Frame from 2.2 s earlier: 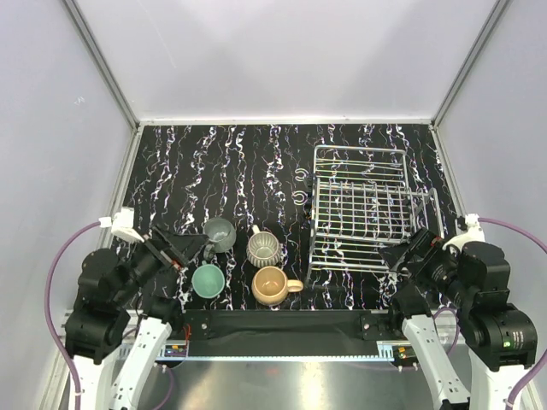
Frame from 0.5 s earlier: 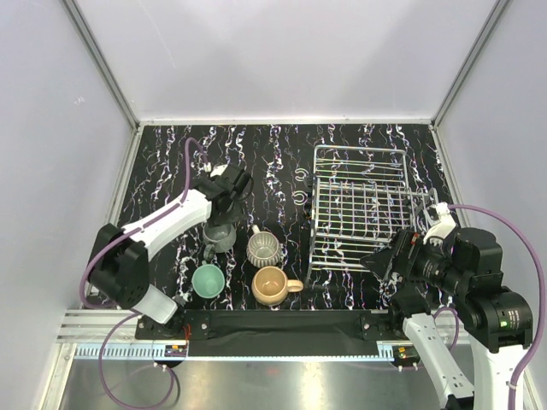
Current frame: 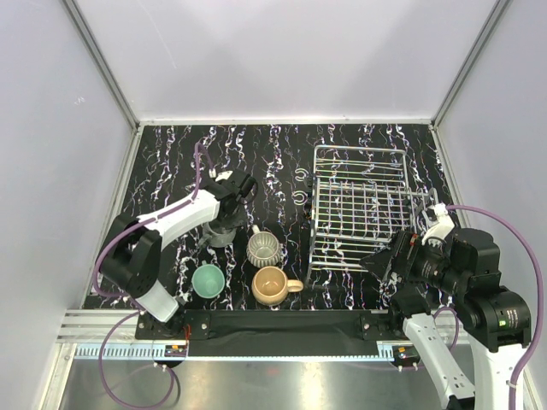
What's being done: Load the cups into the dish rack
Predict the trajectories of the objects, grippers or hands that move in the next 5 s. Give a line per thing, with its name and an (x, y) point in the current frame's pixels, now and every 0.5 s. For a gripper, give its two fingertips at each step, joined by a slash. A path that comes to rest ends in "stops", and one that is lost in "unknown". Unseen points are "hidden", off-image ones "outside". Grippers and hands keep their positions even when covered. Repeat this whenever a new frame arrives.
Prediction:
grey-green mug: (219, 234) (220, 214) (231, 183) (242, 177) (227, 173) (225, 179) (223, 181) (251, 182) (302, 170) (355, 150) (372, 140)
robot's left gripper: (234, 226)/(234, 226) (235, 204)/(236, 204) (241, 172)/(241, 171) (232, 163)/(231, 163) (208, 165)/(206, 164) (207, 169)/(206, 168) (205, 172)/(203, 172) (233, 189)/(207, 177) (243, 201)/(232, 187) (261, 200)/(260, 189) (267, 202)/(270, 193)
robot's right gripper: (361, 260)/(384, 263) (356, 258)/(377, 258) (330, 215)/(349, 216) (269, 243)/(282, 229) (240, 224)/(251, 205) (232, 221)/(235, 206) (228, 212)/(229, 209) (249, 214)/(251, 212) (335, 182)/(339, 180) (361, 176)/(366, 173) (426, 151)/(431, 151)

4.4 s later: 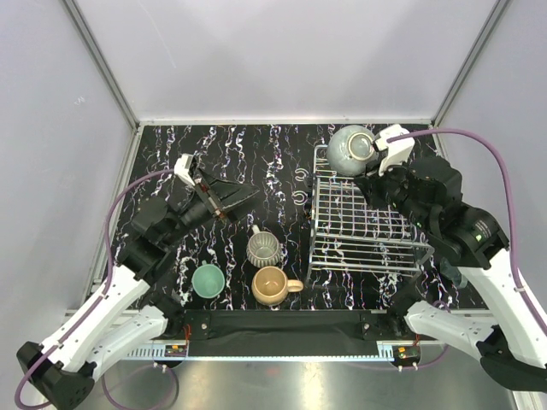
grey-green mug: (352, 151) (370, 141) (388, 131) (394, 125) (369, 136) (360, 151) (359, 155) (363, 159) stops
robot's left gripper: (260, 200)/(258, 188) (266, 202)/(269, 192) (270, 210)/(274, 202) (270, 213)/(274, 207) (269, 215)/(274, 209) (268, 215)/(273, 209) (268, 215)/(272, 209) (268, 216)/(272, 209) (266, 218)/(270, 212) (257, 225)/(266, 219) (237, 234)/(259, 223)
robot's right gripper: (357, 178)/(362, 175) (419, 152)/(424, 152) (424, 147)/(428, 148) (398, 147)/(401, 147) (374, 157)/(377, 156) (367, 170)/(371, 169) (367, 172)/(371, 171) (368, 177)/(376, 174) (368, 172)/(388, 166) (374, 158)/(400, 157) (386, 162)/(418, 172)

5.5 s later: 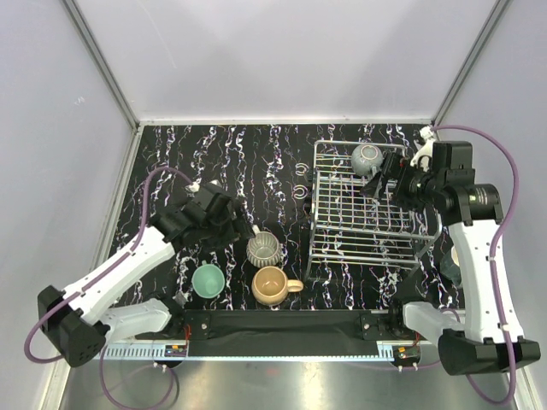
striped mug: (263, 248) (263, 248) (263, 248) (263, 248) (263, 248) (263, 248) (263, 248) (263, 248) (261, 248) (257, 249) (243, 219)
robot's left gripper: (227, 245)/(253, 235) (234, 247)/(256, 238) (236, 250)/(258, 242) (229, 248)/(251, 240) (207, 232)/(227, 222) (191, 231)/(217, 219) (187, 231)/(214, 223) (189, 231)/(216, 224) (189, 232)/(216, 225) (194, 236)/(220, 228) (193, 237)/(213, 228)
robot's right gripper: (362, 192)/(388, 200) (351, 200)/(375, 205) (345, 205)/(369, 208) (328, 209)/(351, 209) (265, 225)/(294, 215) (251, 235)/(281, 231) (265, 244)/(282, 243) (271, 252)/(284, 250) (274, 251)/(280, 251) (276, 248)/(277, 247) (261, 209)/(263, 209)

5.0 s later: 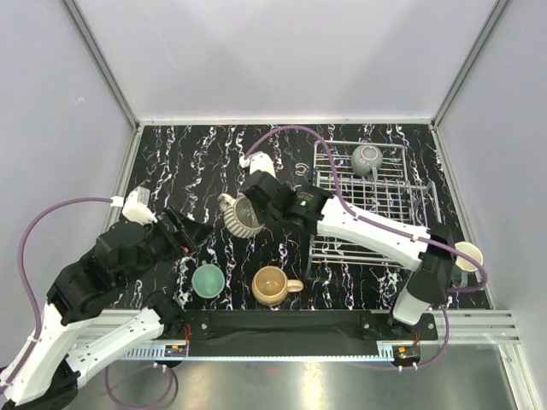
striped mug: (242, 216) (272, 203) (292, 197) (290, 199) (290, 201) (290, 210) (288, 208) (287, 203) (281, 191) (278, 168) (289, 138)
robot's left gripper: (193, 237)/(213, 228) (230, 224)/(243, 214) (272, 215)/(277, 200) (284, 222)/(284, 205) (288, 227)/(288, 216) (288, 238)/(287, 230) (287, 233)/(286, 228) (287, 226)/(286, 221) (280, 222)/(281, 220) (264, 194)/(267, 194) (280, 157)/(284, 158)
robot's right gripper: (261, 209)/(263, 208) (295, 185)/(296, 184) (307, 180)/(308, 179) (300, 175)/(301, 173) (297, 179)/(298, 177) (296, 189)/(297, 188) (294, 185)/(296, 184) (295, 177)/(297, 175) (292, 187)/(314, 165) (323, 169)/(354, 147) (374, 122)/(412, 116)

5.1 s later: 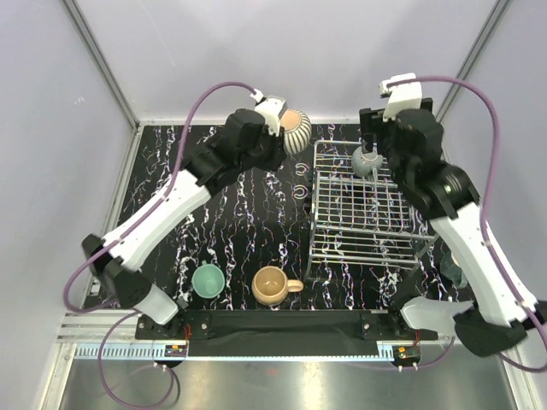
grey-green mug: (367, 161) (367, 161) (367, 161) (368, 161) (371, 162) (381, 162) (387, 163) stops
striped mug: (291, 132) (310, 125) (329, 134) (338, 150) (342, 154) (351, 161) (357, 164) stops
robot's left gripper: (279, 153)/(284, 154) (299, 131)/(303, 134) (311, 146)/(314, 149) (324, 163)/(327, 165) (328, 167)/(331, 169) (334, 175)/(337, 177) (342, 178)/(345, 180) (338, 174)/(347, 179) (330, 161)/(344, 170) (301, 139)/(317, 147) (240, 144)/(261, 145)
robot's right gripper: (372, 126)/(407, 121) (381, 138)/(415, 141) (392, 131)/(427, 136) (395, 135)/(431, 139) (396, 138)/(433, 141) (395, 138)/(432, 142) (396, 139)/(433, 143) (395, 140)/(432, 143) (390, 144)/(427, 147) (375, 154)/(410, 156) (357, 159)/(388, 162)

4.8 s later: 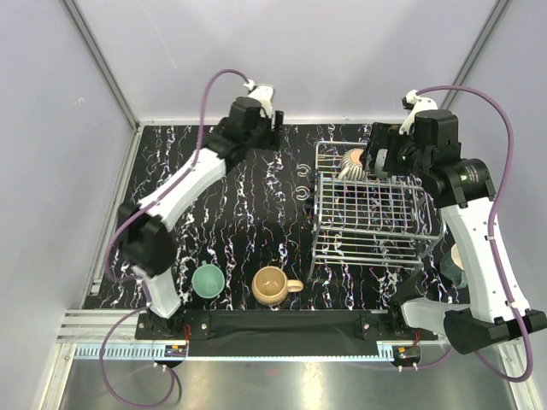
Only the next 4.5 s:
tan mug: (273, 285) (273, 285) (273, 285) (273, 285) (273, 285) (271, 285) (261, 281) (243, 221) (259, 168) (258, 166)
robot's left gripper: (261, 133)/(281, 137) (215, 186)/(237, 182) (185, 211)/(203, 207) (190, 214)/(206, 212) (197, 218)/(213, 217) (199, 218)/(214, 218) (199, 218)/(214, 218) (200, 212)/(213, 219) (228, 192)/(236, 203) (266, 186)/(270, 197)
robot's right gripper: (362, 158)/(395, 160) (322, 160)/(354, 159) (261, 218)/(289, 201) (277, 260)/(291, 246) (273, 269)/(284, 256) (273, 276)/(281, 265) (273, 272)/(273, 272) (245, 215)/(245, 215) (280, 158)/(280, 158) (272, 165)/(272, 165)

